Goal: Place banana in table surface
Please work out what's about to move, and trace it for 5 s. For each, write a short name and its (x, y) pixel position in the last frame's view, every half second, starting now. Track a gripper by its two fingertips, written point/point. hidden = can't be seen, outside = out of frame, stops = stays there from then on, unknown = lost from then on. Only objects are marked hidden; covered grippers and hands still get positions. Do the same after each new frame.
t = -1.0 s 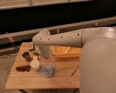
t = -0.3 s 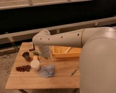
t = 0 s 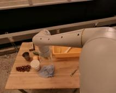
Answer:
robot's right gripper: (40, 61)/(52, 59) (40, 61)/(52, 59) (40, 61)/(52, 59) (44, 58)/(55, 57) (53, 52)/(64, 52) (57, 48)/(66, 48) (56, 49)/(66, 49) (56, 50)/(65, 50) (55, 51)/(64, 51) (56, 52)/(65, 53) (56, 53)/(65, 53)

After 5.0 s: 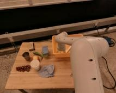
small yellow banana: (60, 50) (60, 50) (60, 50) (60, 50) (60, 48) (60, 46) (59, 44) (57, 48) (55, 55) (57, 61) (61, 66)
robot's right gripper: (56, 53)/(65, 53) (57, 54)/(63, 54) (60, 54)/(61, 54) (60, 54)/(60, 54) (59, 50)/(60, 50) (60, 49)/(60, 49) (60, 45)/(60, 45) (56, 46)/(57, 46) (53, 54)/(54, 54) (52, 63)/(60, 63) (54, 62)/(68, 62)

